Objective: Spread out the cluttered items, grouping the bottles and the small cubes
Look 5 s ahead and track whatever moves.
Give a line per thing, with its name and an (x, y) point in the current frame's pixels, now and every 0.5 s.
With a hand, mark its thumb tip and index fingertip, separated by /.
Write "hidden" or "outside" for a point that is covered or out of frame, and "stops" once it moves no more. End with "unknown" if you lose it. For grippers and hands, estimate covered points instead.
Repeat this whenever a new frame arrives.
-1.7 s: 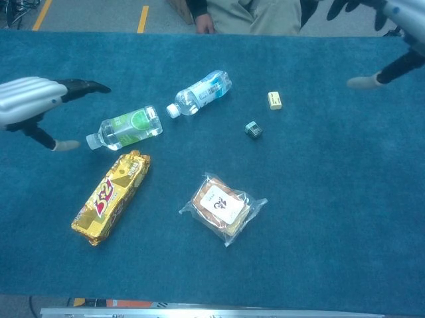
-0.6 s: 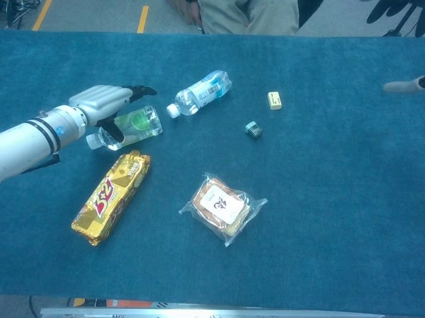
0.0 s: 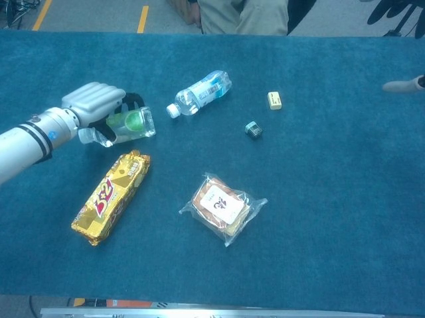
green-label water bottle: (120, 127) (105, 109) (95, 102) stops
left robot hand: (124, 140)/(141, 106) (111, 121)/(129, 90) (99, 114)/(122, 77) (91, 106)/(112, 58) (69, 109)/(90, 50) (42, 120)/(66, 54) (34, 125)/(59, 59) (30, 126)/(54, 60) (24, 127)/(47, 61) (24, 129)/(47, 62) (25, 132)/(49, 65)
right robot hand: (384, 87)/(360, 0) (389, 88)/(366, 0) (389, 89)/(366, 1) (364, 86)/(333, 8) (310, 89)/(269, 29) (254, 99)/(208, 55) (238, 103)/(195, 63) (229, 104)/(189, 64) (220, 106)/(185, 66) (219, 109)/(186, 70) (215, 112)/(193, 84)

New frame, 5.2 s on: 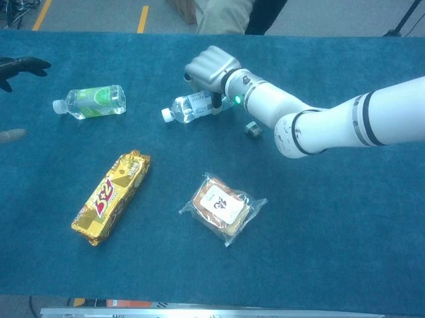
blue-label water bottle: (199, 105) (183, 115) (177, 129) (178, 129) (178, 129) (178, 129) (178, 129) (177, 129) (172, 130) (170, 129) (156, 118)
left robot hand: (25, 133)/(50, 66) (27, 134)/(53, 67) (30, 134)/(56, 68) (63, 132)/(90, 69) (109, 137)/(135, 78) (149, 142)/(174, 89) (175, 144)/(197, 96) (179, 144)/(198, 100) (181, 141)/(196, 106) (179, 140)/(196, 108) (165, 130)/(184, 98)
right robot hand: (214, 113)/(195, 90) (199, 123)/(181, 99) (195, 131)/(159, 89) (234, 92)/(198, 39) (301, 59)/(270, 2) (347, 53)/(321, 0) (363, 54)/(338, 0) (366, 53)/(342, 0) (369, 52)/(345, 0) stops

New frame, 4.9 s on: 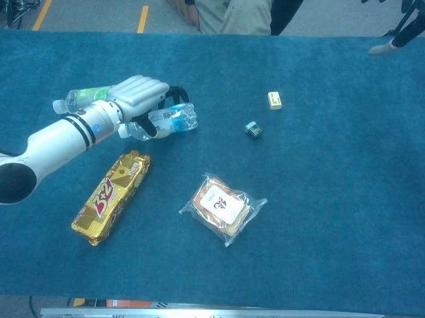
blue-label water bottle: (159, 122) (144, 105) (131, 105) (125, 107) (128, 109) stops
left robot hand: (168, 133)/(187, 101) (153, 116)/(172, 83) (140, 117)/(161, 85) (134, 119)/(155, 87) (133, 118)/(154, 88) (133, 117)/(157, 86) (116, 97)/(138, 54) (72, 73)/(84, 25) (23, 88)/(37, 36) (0, 99)/(7, 47) outside
right robot hand: (371, 52)/(347, 0) (370, 52)/(347, 0) (368, 55)/(345, 0) (368, 56)/(345, 0) (370, 57)/(346, 0) (370, 60)/(346, 0) (357, 81)/(326, 24) (325, 109)/(288, 58) (294, 131)/(255, 86) (275, 140)/(239, 100) (263, 141)/(230, 102)

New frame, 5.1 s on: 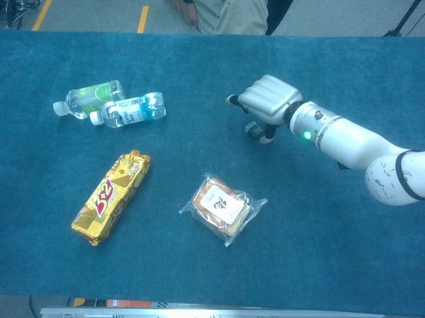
small dark teal cube: (254, 130) (254, 130) (254, 130) (254, 130) (256, 127) (265, 119) (285, 112) (290, 109) stops
right robot hand: (261, 141)/(228, 103) (263, 139)/(237, 109) (262, 139)/(242, 116) (259, 139)/(247, 122) (260, 135)/(250, 120) (270, 127)/(260, 112) (290, 120)/(279, 104) (303, 112)/(286, 88) (352, 83)/(336, 47) outside outside

